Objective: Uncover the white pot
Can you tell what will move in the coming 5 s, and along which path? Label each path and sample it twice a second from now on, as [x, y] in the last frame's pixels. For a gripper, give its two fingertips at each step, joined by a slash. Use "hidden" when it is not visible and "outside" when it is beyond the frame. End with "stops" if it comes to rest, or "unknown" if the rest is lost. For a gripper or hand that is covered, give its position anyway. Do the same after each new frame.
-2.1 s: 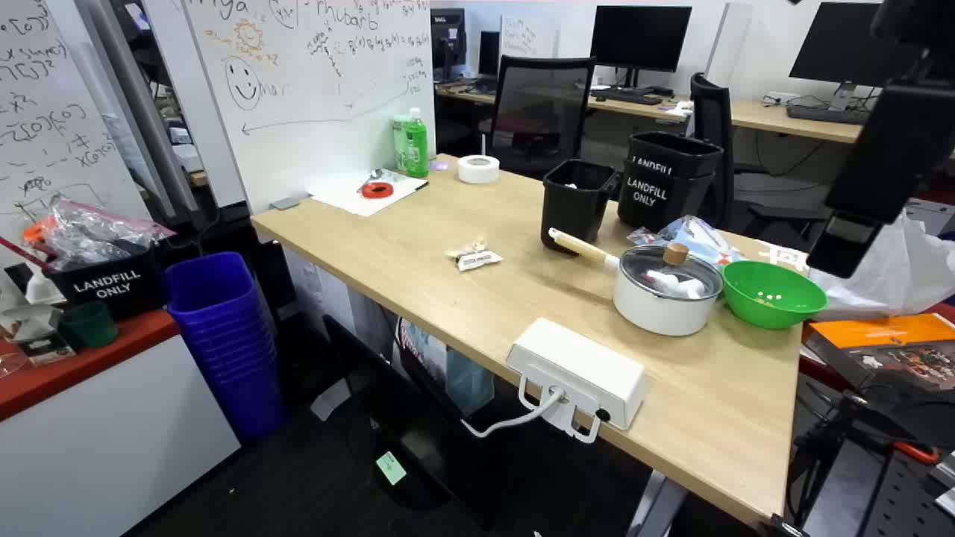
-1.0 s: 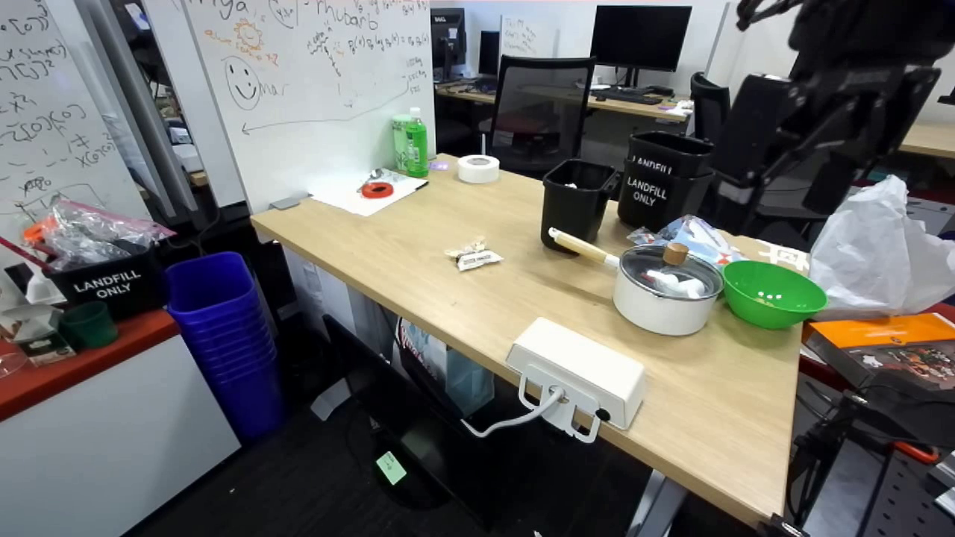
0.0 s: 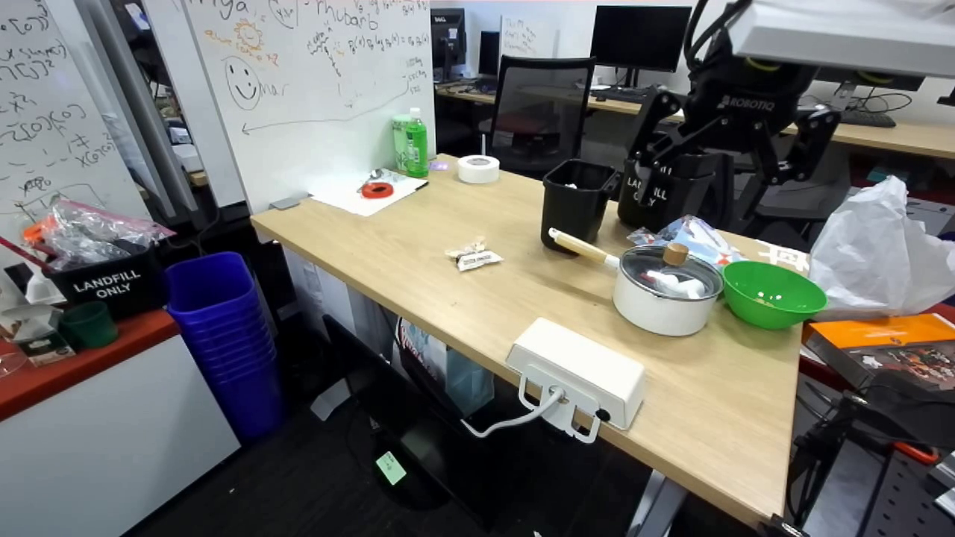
gripper: [734, 215]/[644, 202] [736, 211]/[646, 195] [734, 177]/[662, 156] [723, 183]/[664, 161] [723, 183]/[664, 161] [727, 201]/[671, 181] [740, 211]/[687, 194] [729, 231]/[679, 214] [727, 232]/[678, 215] [697, 252]/[660, 232] [683, 252]/[655, 232]

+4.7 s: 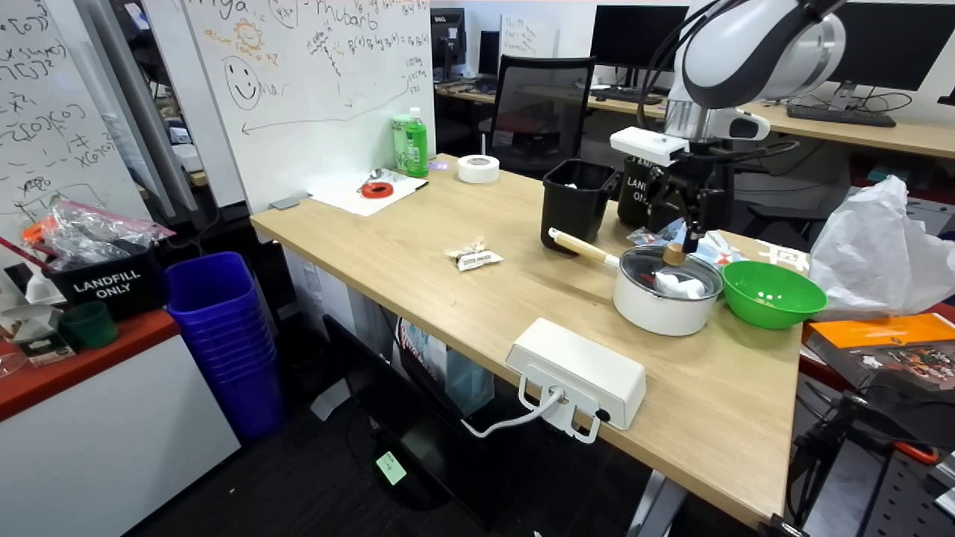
glass lid with wooden knob: [670, 272] [670, 272] [670, 272] [670, 272] [666, 268] [662, 271] [659, 275] [642, 273] [611, 262] [589, 260] [571, 260]
gripper: [688, 252]/[655, 232] [686, 251]/[659, 230] [687, 270]/[662, 249] [678, 269]/[660, 252] [672, 261]/[663, 252] [680, 262]/[670, 252] [681, 268]/[667, 257] [649, 267]/[633, 255] [620, 254]/[602, 244] [585, 250]/[567, 244] [577, 251]/[560, 248]

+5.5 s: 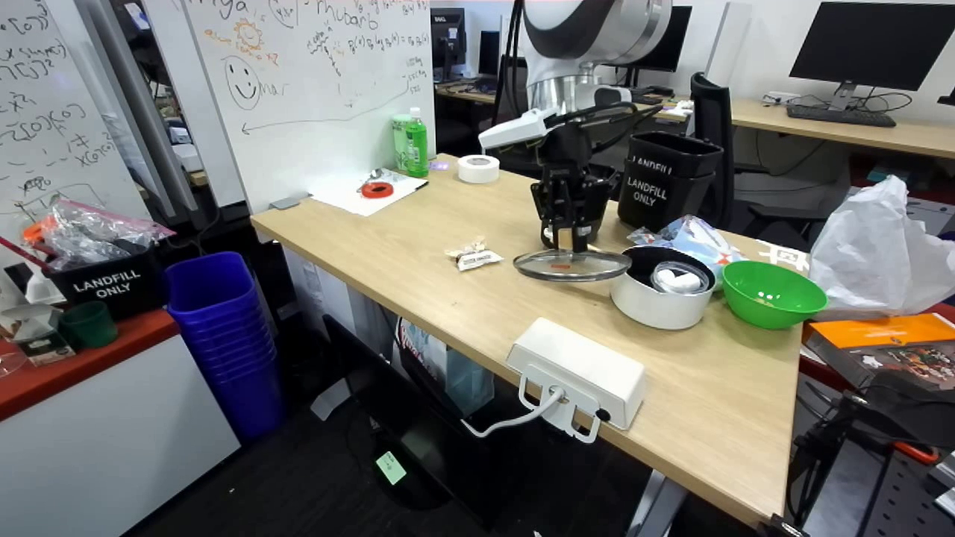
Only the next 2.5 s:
glass lid with wooden knob: [571, 264] [566, 275] [560, 286] [555, 296] stops
gripper: [578, 253]/[561, 251] [566, 279]/[555, 273] [548, 282]/[544, 273] [555, 294]/[556, 284] [549, 295]/[552, 277] [535, 277]/[537, 255]

